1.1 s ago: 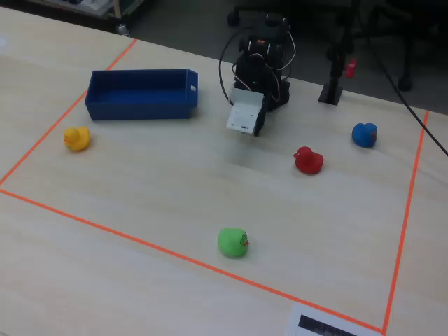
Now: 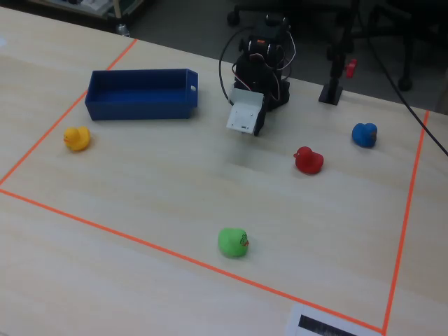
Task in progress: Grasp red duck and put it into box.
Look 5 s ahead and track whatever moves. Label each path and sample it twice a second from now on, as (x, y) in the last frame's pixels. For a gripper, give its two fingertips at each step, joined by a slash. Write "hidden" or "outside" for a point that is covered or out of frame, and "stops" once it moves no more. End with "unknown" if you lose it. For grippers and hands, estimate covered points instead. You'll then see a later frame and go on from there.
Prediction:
red duck: (309, 161) (309, 161) (309, 161) (309, 161) (309, 161) (309, 161) (309, 161) (306, 161) (290, 159) (214, 123) (136, 65)
black robot gripper: (253, 134)/(256, 136) (253, 134)/(256, 136) (253, 134)/(256, 136) (252, 133)/(263, 133) (269, 139)/(287, 137) (292, 148)/(313, 144) (298, 154)/(318, 149) (289, 157)/(308, 153) (276, 156)/(293, 154) (203, 114)/(215, 117) (133, 53)/(139, 61)

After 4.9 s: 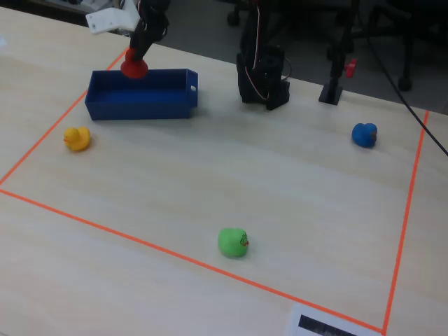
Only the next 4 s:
red duck: (134, 65) (146, 62) (147, 82) (148, 90) stops
black robot gripper: (131, 53)/(137, 61) (143, 51)/(147, 60) (144, 68)/(147, 76) (144, 78)/(146, 89) (183, 84)/(188, 90) (239, 123)/(246, 123) (241, 131)/(248, 132) stops

